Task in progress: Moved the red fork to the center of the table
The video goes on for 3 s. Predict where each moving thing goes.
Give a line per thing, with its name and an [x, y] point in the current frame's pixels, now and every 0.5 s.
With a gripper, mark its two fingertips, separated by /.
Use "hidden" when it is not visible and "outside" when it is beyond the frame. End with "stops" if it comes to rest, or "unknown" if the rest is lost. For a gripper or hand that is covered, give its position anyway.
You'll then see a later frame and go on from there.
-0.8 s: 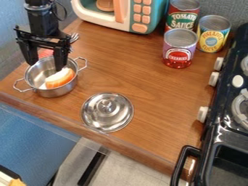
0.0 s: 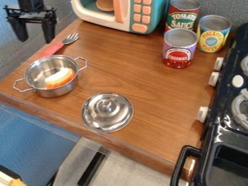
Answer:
red-handled fork: [59, 46] [59, 46] [56, 46] [50, 34] [86, 45] [124, 63] [126, 70]
black robot gripper: [23, 41]/[49, 43] [30, 55]/[55, 55] [35, 58]/[53, 58] [33, 46]/[48, 46] [69, 56]/[85, 59] [107, 74]/[124, 78] [110, 81]/[126, 85]

